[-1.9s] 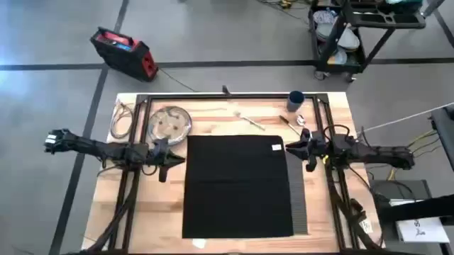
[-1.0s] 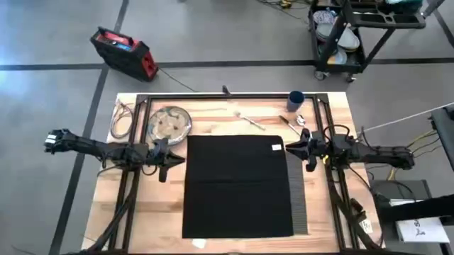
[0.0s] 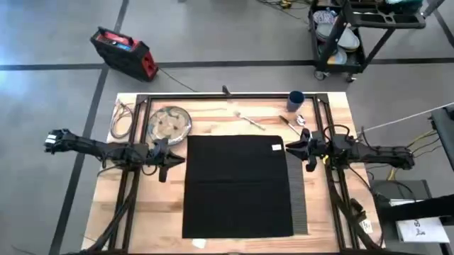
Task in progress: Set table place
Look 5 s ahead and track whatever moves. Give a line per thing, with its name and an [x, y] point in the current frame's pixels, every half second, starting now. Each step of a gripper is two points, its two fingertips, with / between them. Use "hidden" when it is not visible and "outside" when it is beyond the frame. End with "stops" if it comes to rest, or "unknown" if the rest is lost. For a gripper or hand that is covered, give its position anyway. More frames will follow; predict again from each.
left gripper: [185, 159]/[185, 161] [185, 159]/[185, 161] [185, 159]/[185, 161] [185, 156]/[185, 158] [186, 153]/[186, 154] [184, 145]/[184, 147] [183, 143]/[183, 145] [171, 121]/[171, 123] [173, 131]/[173, 133] [181, 134]/[180, 139] [185, 134]/[184, 142]
right gripper: [285, 146]/[286, 149] [285, 146]/[286, 149] [285, 146]/[286, 149] [286, 144]/[287, 147] [287, 143]/[287, 146] [288, 138]/[289, 140] [301, 126]/[302, 128] [296, 115]/[297, 119] [291, 117]/[293, 122] [291, 119]/[295, 125] [289, 124]/[293, 130]

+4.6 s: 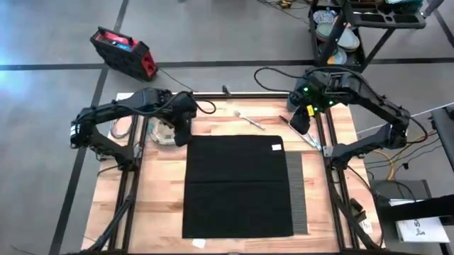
left gripper: [182, 134]/[182, 140] [186, 134]/[185, 142] [190, 133]/[189, 145] [190, 133]/[189, 145] [192, 134]/[191, 145] [195, 134]/[194, 145] [199, 134]/[197, 145] [200, 135]/[199, 143] [200, 137]/[199, 142] stops
right gripper: [292, 119]/[295, 125] [289, 125]/[292, 131] [286, 130]/[289, 137] [284, 130]/[288, 137] [284, 130]/[287, 137] [280, 132]/[283, 140] [277, 134]/[280, 143] [274, 136]/[277, 144] [273, 137]/[276, 145] [271, 136]/[273, 144] [268, 133]/[271, 140]

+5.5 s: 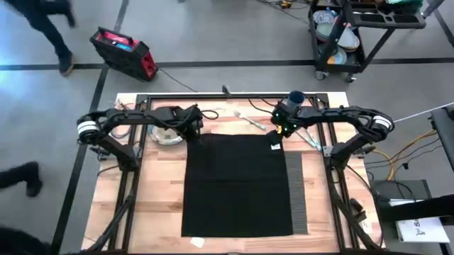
black cloth napkin: [237, 186] [237, 186] [237, 186] [237, 186] [237, 186] [238, 187] [238, 190] [238, 193] [238, 200] [238, 203] [238, 206]
left gripper: [201, 141]/[200, 144] [200, 142]/[199, 145] [199, 141]/[199, 144] [198, 142]/[197, 145] [196, 143]/[195, 145] [195, 146]/[195, 149] [195, 154]/[194, 157] [194, 161]/[194, 164] [193, 171]/[192, 174] [192, 178]/[191, 181] [191, 184]/[190, 187]
right gripper: [269, 134]/[271, 140] [271, 137]/[272, 141] [272, 137]/[273, 140] [275, 137]/[276, 140] [278, 138]/[279, 141] [281, 142]/[281, 145] [282, 150]/[283, 153] [284, 157]/[285, 160] [287, 166]/[287, 169] [288, 176]/[289, 179] [289, 185]/[291, 188]

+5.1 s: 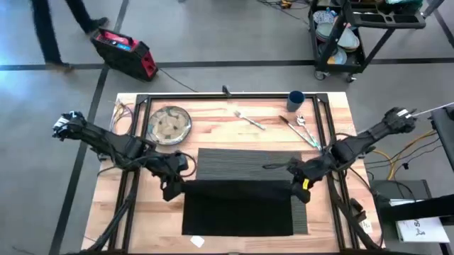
left gripper: [191, 186]/[189, 188] [190, 209]/[189, 211] [189, 219]/[188, 221] [190, 223]/[188, 225] [191, 221]/[186, 224] [193, 220]/[185, 222] [196, 213]/[186, 216] [213, 190]/[205, 196] [221, 183]/[214, 189] [212, 185]/[205, 192] [195, 184]/[188, 192]
right gripper: [289, 187]/[291, 190] [286, 205]/[288, 208] [286, 219]/[287, 221] [286, 222]/[288, 225] [284, 217]/[288, 221] [281, 213]/[288, 217] [278, 204]/[286, 210] [268, 189]/[275, 196] [265, 185]/[270, 193] [265, 186]/[270, 194] [264, 185]/[268, 191]

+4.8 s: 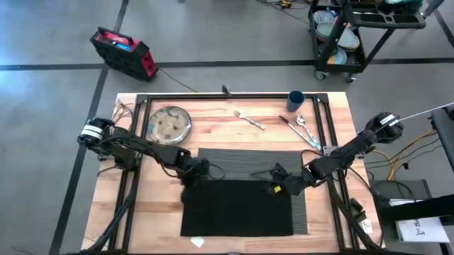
black cloth napkin: [237, 208] [237, 208] [237, 208] [237, 208] [237, 207] [236, 200] [235, 192] [239, 182] [243, 175] [245, 170] [245, 170]
left gripper: [199, 188]/[192, 196] [187, 177]/[182, 186] [189, 180]/[185, 187] [190, 182]/[187, 187] [192, 182]/[190, 184] [195, 168]/[194, 171] [201, 152]/[200, 155] [215, 136]/[214, 139] [226, 125]/[227, 128] [231, 117]/[232, 124] [226, 127]/[225, 138]
right gripper: [265, 188]/[270, 195] [262, 181]/[265, 185] [262, 181]/[265, 185] [262, 181]/[265, 185] [262, 181]/[265, 186] [262, 181]/[265, 186] [262, 181]/[265, 186] [262, 181]/[265, 186] [262, 181]/[265, 186] [262, 181]/[265, 186] [269, 183]/[274, 189]

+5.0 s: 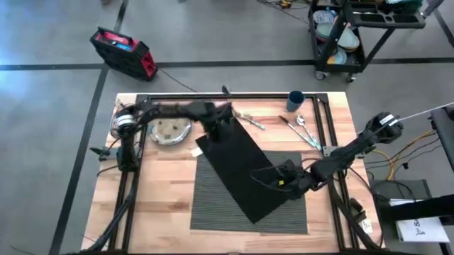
black cloth napkin: [245, 170] [245, 170] [245, 170] [245, 170] [245, 170] [245, 170] [243, 171] [238, 174] [231, 182] stops
left gripper: [226, 127]/[225, 138] [211, 162]/[206, 171] [212, 165]/[208, 174] [214, 169]/[209, 177] [228, 186]/[224, 192] [242, 203]/[240, 207] [246, 215]/[244, 217] [235, 219]/[233, 221] [215, 225]/[211, 228] [208, 204]/[200, 211] [202, 143]/[200, 153]
right gripper: [269, 183]/[274, 189] [278, 193]/[284, 200] [277, 193]/[283, 199] [276, 192]/[282, 198] [280, 191]/[286, 197] [284, 189]/[289, 196] [286, 188]/[292, 196] [286, 188]/[292, 196] [286, 188]/[292, 196] [283, 186]/[288, 193] [270, 172]/[273, 178]

